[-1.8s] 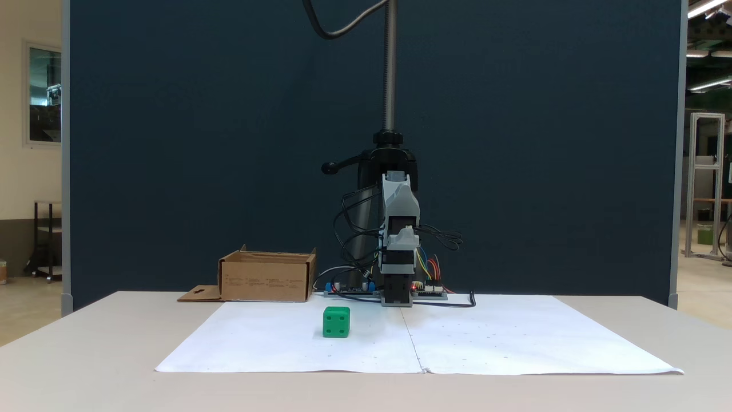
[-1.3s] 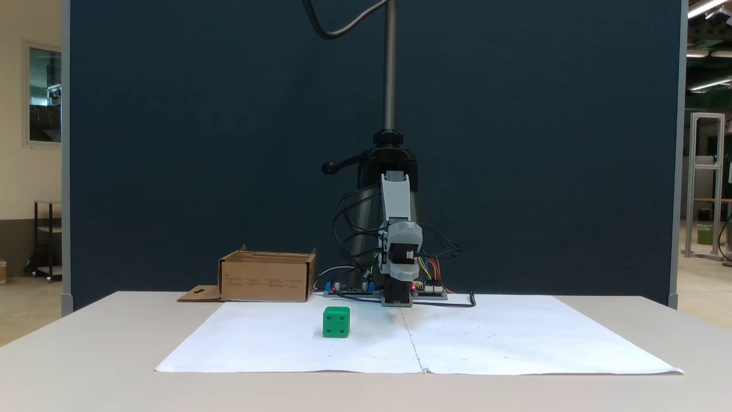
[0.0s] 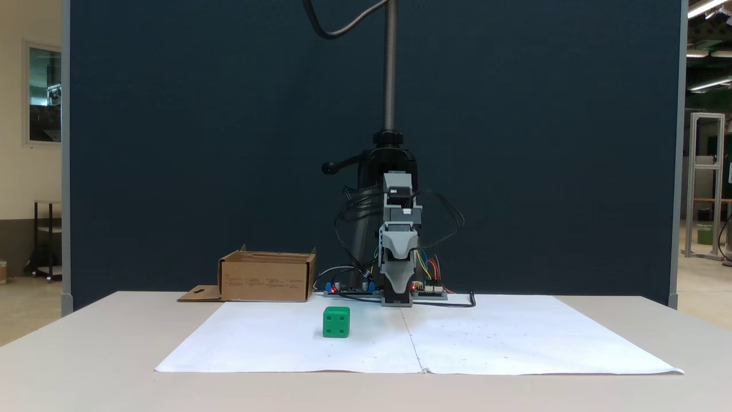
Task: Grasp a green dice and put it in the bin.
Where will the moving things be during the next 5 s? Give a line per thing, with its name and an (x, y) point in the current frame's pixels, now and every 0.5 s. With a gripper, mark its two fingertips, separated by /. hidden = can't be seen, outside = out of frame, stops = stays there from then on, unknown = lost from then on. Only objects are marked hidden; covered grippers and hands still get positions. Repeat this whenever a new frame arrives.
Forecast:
gripper: (403, 197)/(402, 235) (356, 189)/(361, 219) (325, 236)/(347, 252) (309, 255)/(338, 270) (296, 266)/(326, 281) (281, 290)/(316, 302) (275, 312)/(312, 321) (269, 317)/(306, 328) (269, 326)/(306, 335) (270, 330)/(305, 338) (284, 336)/(304, 341)

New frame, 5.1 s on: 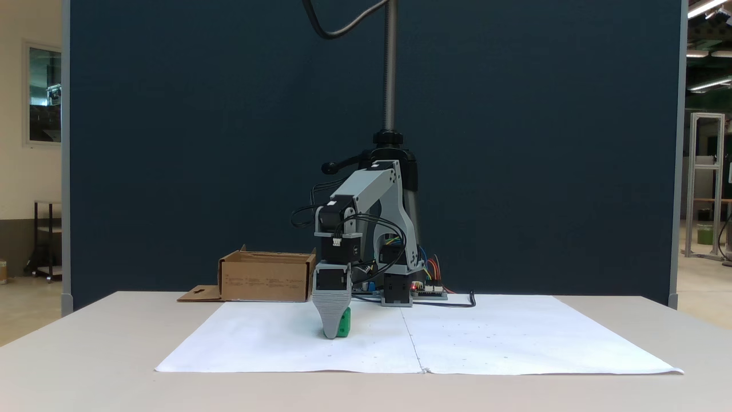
green dice: (337, 322) (324, 287) (271, 240) (269, 242) (267, 244) (271, 251) hidden hidden hidden hidden hidden
gripper: (286, 337)/(305, 342) (266, 266)/(283, 279) (212, 199)/(222, 215) (223, 190)/(228, 203) (229, 219)/(236, 230) (224, 228)/(237, 245) (212, 205)/(226, 227) (203, 136)/(215, 167) (263, 148)/(274, 186) (390, 141)/(387, 183) (413, 211)/(409, 249)

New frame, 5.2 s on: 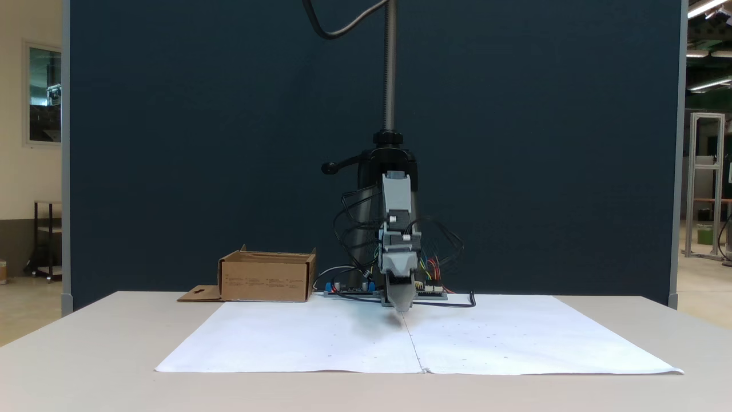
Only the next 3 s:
gripper: (411, 227)/(408, 265) (409, 208)/(408, 246) (408, 181)/(407, 216) (406, 162)/(406, 191) (404, 160)/(406, 188) (397, 159)/(397, 188) (398, 159)/(398, 189)

